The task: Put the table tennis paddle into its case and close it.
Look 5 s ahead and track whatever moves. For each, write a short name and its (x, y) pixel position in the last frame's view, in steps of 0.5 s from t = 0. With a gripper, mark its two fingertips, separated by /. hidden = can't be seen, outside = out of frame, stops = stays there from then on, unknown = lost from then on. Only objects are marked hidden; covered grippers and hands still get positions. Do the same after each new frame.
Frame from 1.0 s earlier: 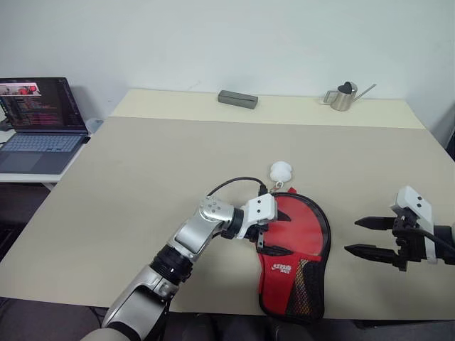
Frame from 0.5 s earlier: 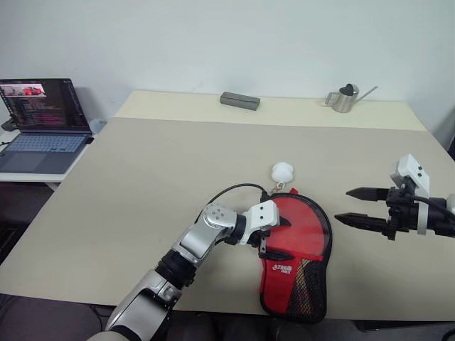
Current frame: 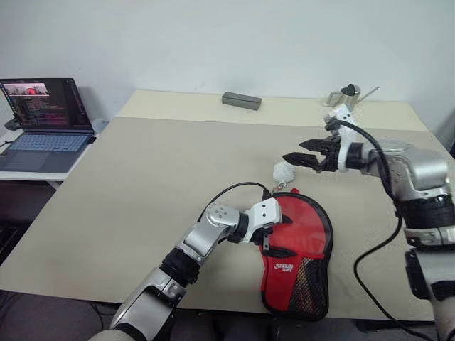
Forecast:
white zipper pull charm: (284, 172) (284, 171) (284, 171) (284, 172) (280, 170) (313, 174) (337, 180) (351, 208) (356, 240) (359, 271) (361, 306)
left gripper: (293, 222)/(297, 254) (293, 221)/(298, 253) (294, 221)/(298, 252) (295, 220)/(299, 252) (297, 220)/(301, 251) (300, 220)/(301, 252) (300, 221)/(301, 253) (299, 222)/(300, 254) (299, 223)/(299, 255) (299, 224)/(300, 256) (303, 227)/(303, 259)
right gripper: (299, 144)/(282, 157) (291, 158)/(276, 167) (285, 165)/(274, 171) (282, 164)/(277, 170) (274, 166)/(277, 171) (306, 169)/(313, 177) (331, 175)/(338, 183) (348, 200)/(347, 207) (352, 229)/(346, 236) (353, 258)/(348, 266) (354, 290)/(351, 301)

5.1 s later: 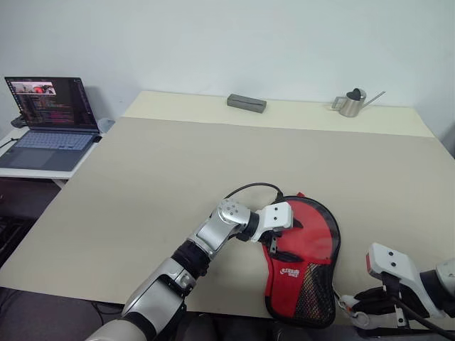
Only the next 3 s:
white zipper pull charm: (361, 313) (356, 333) (354, 338) (348, 340) (310, 331) (318, 326) (322, 325)
left gripper: (304, 227)/(304, 260) (305, 228)/(306, 261) (307, 230)/(308, 262) (308, 230)/(309, 263) (308, 230)/(309, 262) (294, 206)/(298, 239) (235, 188)/(247, 216)
right gripper: (354, 297)/(351, 308) (353, 319)/(351, 331) (353, 333)/(352, 338) (351, 340)/(350, 340) (342, 267)/(343, 282) (345, 219)/(345, 231) (352, 193)/(351, 203)

